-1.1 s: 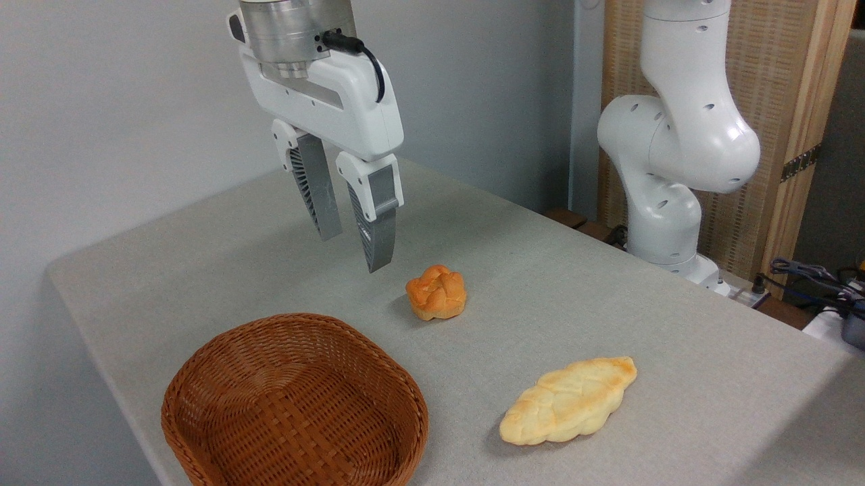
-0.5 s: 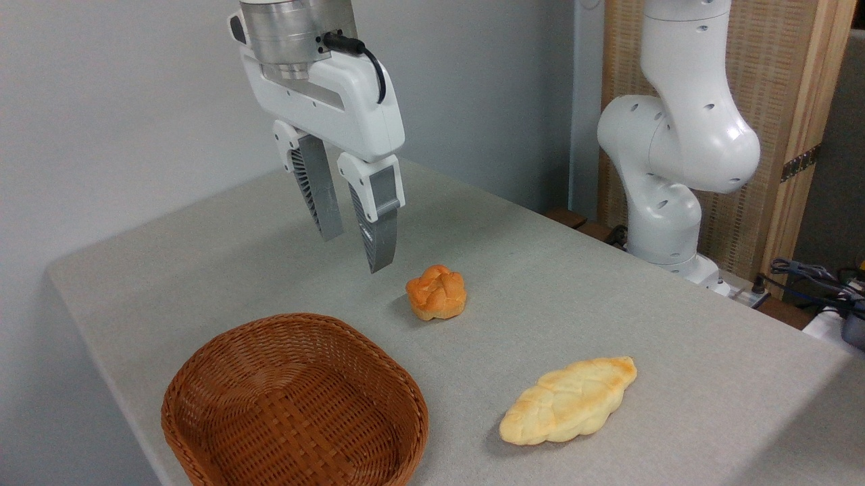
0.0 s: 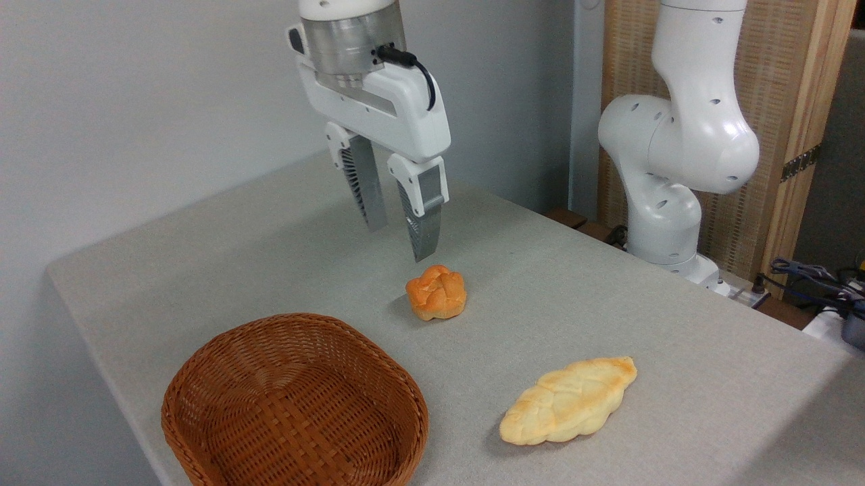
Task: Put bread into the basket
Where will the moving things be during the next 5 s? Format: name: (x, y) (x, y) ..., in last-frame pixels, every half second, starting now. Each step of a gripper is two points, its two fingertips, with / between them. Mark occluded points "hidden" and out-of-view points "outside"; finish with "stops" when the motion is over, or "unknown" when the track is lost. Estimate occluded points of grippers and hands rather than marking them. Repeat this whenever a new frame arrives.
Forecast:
round orange bread roll: (437, 293) (437, 293) (437, 293) (437, 293) (435, 290) (392, 291) (349, 291) (305, 292) (289, 330) (272, 368) (269, 375)
white robot gripper with gray fingers: (378, 227)/(424, 258) (416, 229)/(453, 259) (419, 251)/(449, 281) (422, 271)/(449, 302) (422, 274)/(443, 301) (379, 273)/(399, 297) (336, 271)/(354, 293) (293, 270)/(309, 289) (276, 288)/(298, 314) (258, 306)/(286, 339) (277, 287)/(312, 321)

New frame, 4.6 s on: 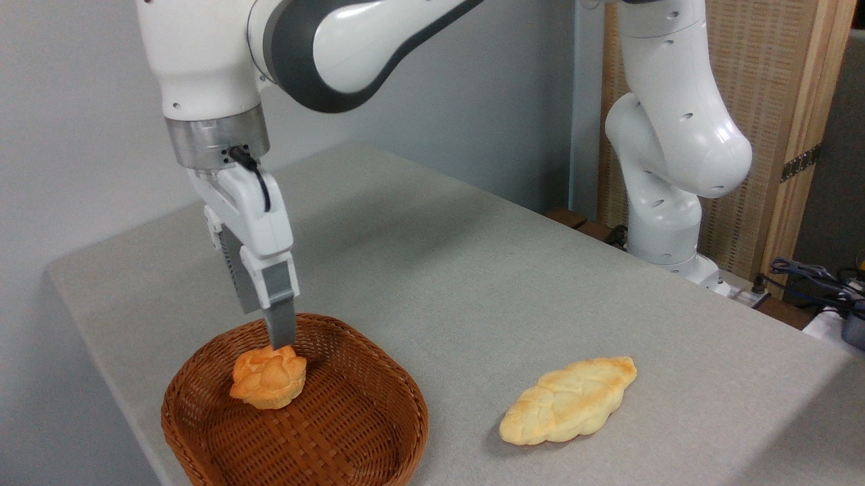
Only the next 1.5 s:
white robot gripper with gray fingers: (254, 309)/(284, 344) (283, 282)/(319, 316) (311, 254)/(355, 287) (328, 238)/(376, 270)

